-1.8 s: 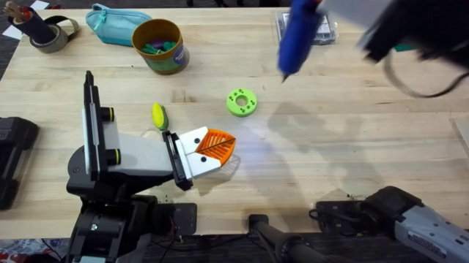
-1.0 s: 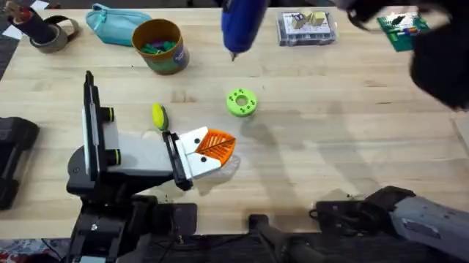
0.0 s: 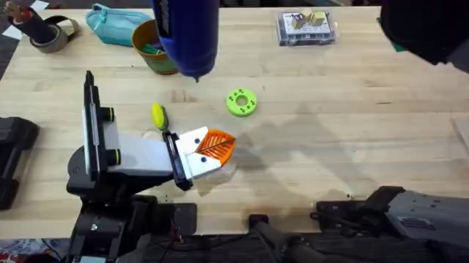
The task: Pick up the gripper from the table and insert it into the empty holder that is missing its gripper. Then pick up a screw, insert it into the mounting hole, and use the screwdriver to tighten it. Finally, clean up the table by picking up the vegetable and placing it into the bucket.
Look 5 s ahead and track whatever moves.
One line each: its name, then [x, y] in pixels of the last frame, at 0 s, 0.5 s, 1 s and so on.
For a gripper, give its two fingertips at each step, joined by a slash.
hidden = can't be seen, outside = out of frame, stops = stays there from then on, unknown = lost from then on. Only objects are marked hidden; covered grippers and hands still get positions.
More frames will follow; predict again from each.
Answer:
blue electric screwdriver: [184, 13] [180, 29] [177, 41] [175, 48] [163, 50] [168, 55] [172, 60] [174, 67] [173, 70] [172, 73] [171, 75]
right gripper: outside outside [162, 35]/[136, 7] [162, 53]/[150, 6] [149, 64]/[141, 17] [156, 69]/[148, 25] [162, 76]/[154, 33] [165, 84]/[157, 41] [165, 85]/[157, 44] stops

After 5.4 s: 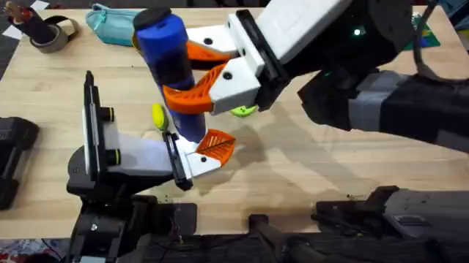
blue electric screwdriver: [171, 75] [171, 75] [171, 75] [171, 76] [171, 76] [171, 77] [174, 59] [186, 37] [231, 43] [276, 43] [297, 68]
right gripper: [163, 87]/[158, 47] [163, 88]/[158, 48] [163, 88]/[158, 48] [163, 88]/[158, 49] [163, 89]/[158, 49] [163, 89]/[158, 50] [157, 57]/[158, 28] [158, 16]/[167, 1] [204, 23]/[215, 8] [252, 33]/[266, 22] [277, 69]/[287, 53]

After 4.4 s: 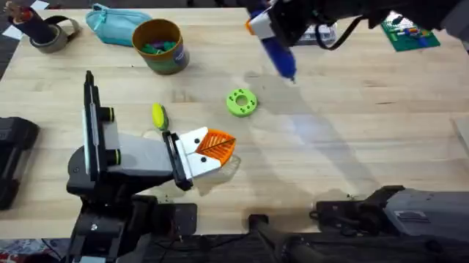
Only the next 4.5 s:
blue electric screwdriver: [272, 38] [293, 63] [310, 82] [310, 79] stops
left gripper: [235, 138]/[236, 140] [235, 138]/[236, 140] [233, 134]/[238, 145] [225, 115]/[243, 154] [209, 88]/[236, 121] [187, 67]/[212, 85] [177, 79]/[181, 96] [174, 82]/[174, 98] [176, 86]/[175, 100] [177, 90]/[176, 103]
right gripper: [247, 26]/[262, 16] [272, 62]/[282, 47] [292, 92]/[299, 70] [294, 76]/[302, 53] [313, 47]/[317, 32] [332, 58]/[333, 41] [329, 82]/[330, 66] [328, 87]/[329, 72] [330, 91]/[331, 76] [331, 97]/[333, 82]

